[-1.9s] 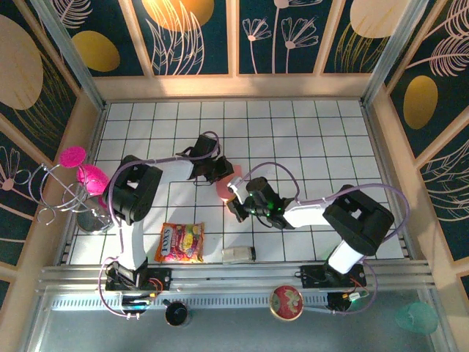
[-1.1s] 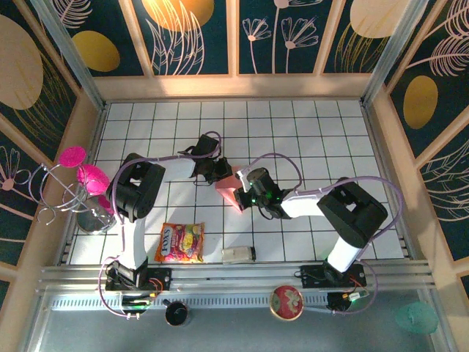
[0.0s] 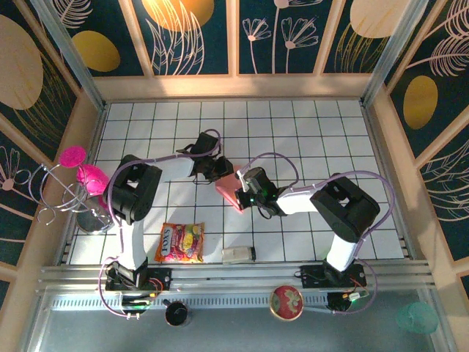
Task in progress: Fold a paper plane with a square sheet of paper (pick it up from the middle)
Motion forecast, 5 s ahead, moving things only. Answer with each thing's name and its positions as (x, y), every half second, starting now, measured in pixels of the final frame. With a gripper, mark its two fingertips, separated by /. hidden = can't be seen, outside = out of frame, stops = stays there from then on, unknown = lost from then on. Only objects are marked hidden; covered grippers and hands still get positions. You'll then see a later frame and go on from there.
robot's left gripper: (228, 174)/(231, 172) (225, 174)/(227, 173) (225, 175)/(227, 174) (225, 175)/(227, 174) (220, 166)/(225, 165) (223, 184)/(224, 184) (226, 189)/(226, 189) (224, 193)/(225, 193) (225, 176)/(226, 175) (225, 170)/(226, 170) (225, 170)/(226, 170)

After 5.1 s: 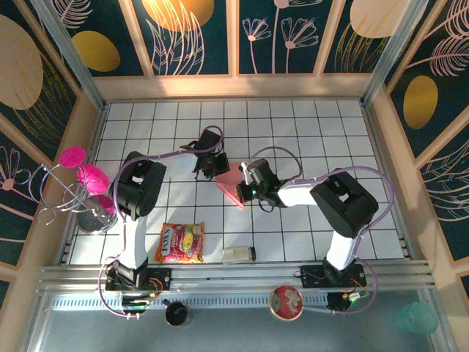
robot's left gripper: (225, 170)/(226, 170) (224, 170)/(226, 169) (227, 179)/(229, 178) (227, 188)/(229, 188) stops
robot's right gripper: (238, 189)/(238, 189) (238, 189)/(239, 189) (238, 189)/(238, 189) (238, 189)/(238, 189) (238, 189)/(238, 189) (240, 184)/(246, 183) (236, 190)/(236, 190) (232, 196)/(232, 196) (232, 198)/(232, 198) (232, 199)/(233, 199) (243, 211)/(243, 211)

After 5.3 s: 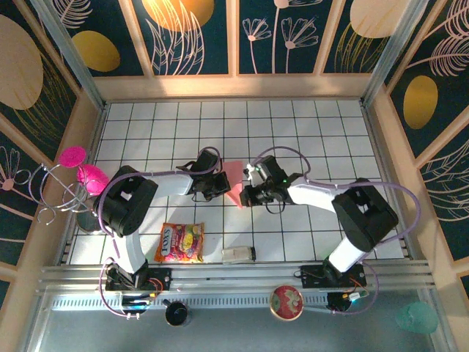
pink sheet of paper: (230, 180) (231, 179) (231, 179) (231, 179) (231, 179) (231, 179) (231, 179) (231, 179) (231, 179) (229, 175) (226, 171)
robot's left gripper: (227, 190)/(227, 190) (227, 189)/(227, 189) (224, 187)/(226, 186) (205, 174)/(208, 173) (209, 180)/(216, 176) (214, 187)/(220, 182) (216, 189)/(220, 186) (220, 185)/(222, 182) (224, 183)/(227, 181) (224, 178)/(224, 178) (222, 171)/(223, 171)
robot's right gripper: (240, 200)/(240, 200) (236, 200)/(237, 200) (237, 200)/(237, 200) (237, 197)/(237, 197) (234, 182)/(238, 182) (238, 185)/(243, 186) (241, 187)/(243, 188) (242, 188)/(243, 188) (242, 188)/(243, 188) (247, 173)/(255, 173) (229, 192)/(237, 188)

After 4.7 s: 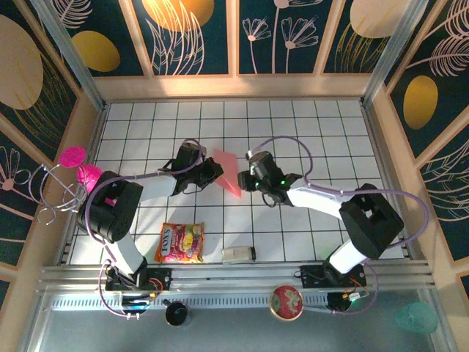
pink sheet of paper: (226, 171) (225, 170) (225, 170) (224, 171) (223, 171) (223, 171) (222, 171) (222, 172) (220, 176) (219, 178) (218, 179)
robot's left gripper: (222, 172)/(223, 172) (222, 171)/(223, 171) (222, 172)/(223, 171) (219, 170)/(223, 166) (221, 167)/(223, 165) (222, 167)/(222, 167) (222, 168)/(222, 167) (219, 169)/(222, 167) (197, 157)/(207, 149) (185, 171)/(196, 161) (189, 178)/(199, 168)
robot's right gripper: (241, 177)/(249, 175) (229, 191)/(237, 187) (229, 187)/(236, 183) (232, 186)/(235, 184) (232, 187)/(235, 185) (229, 187)/(235, 184) (230, 186)/(236, 184) (231, 186)/(234, 185) (230, 188)/(230, 188) (228, 192)/(228, 192) (226, 194)/(226, 194)

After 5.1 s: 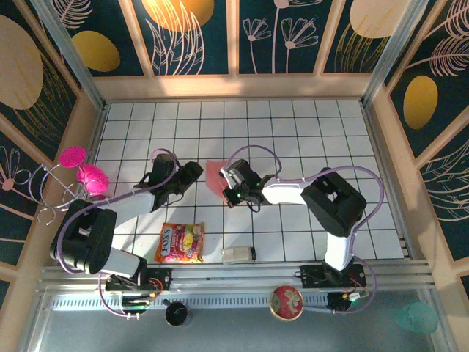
robot's left gripper: (190, 179)/(200, 169) (207, 185)/(215, 177) (213, 181)/(220, 174) (216, 176)/(221, 172) (214, 179)/(221, 173) (218, 176)/(219, 174) (219, 175)/(219, 175) (216, 176)/(219, 173) (204, 166)/(211, 159) (204, 176)/(211, 168) (214, 182)/(220, 175)

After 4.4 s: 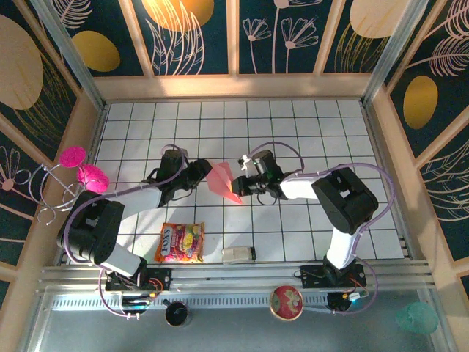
robot's left gripper: (204, 174)/(210, 167) (213, 181)/(220, 174) (217, 185)/(224, 178) (216, 182)/(224, 175) (217, 183)/(227, 177) (217, 183)/(227, 178) (216, 183)/(227, 178) (216, 184)/(227, 178) (216, 184)/(227, 178) (216, 183)/(227, 177) (213, 175)/(227, 168)

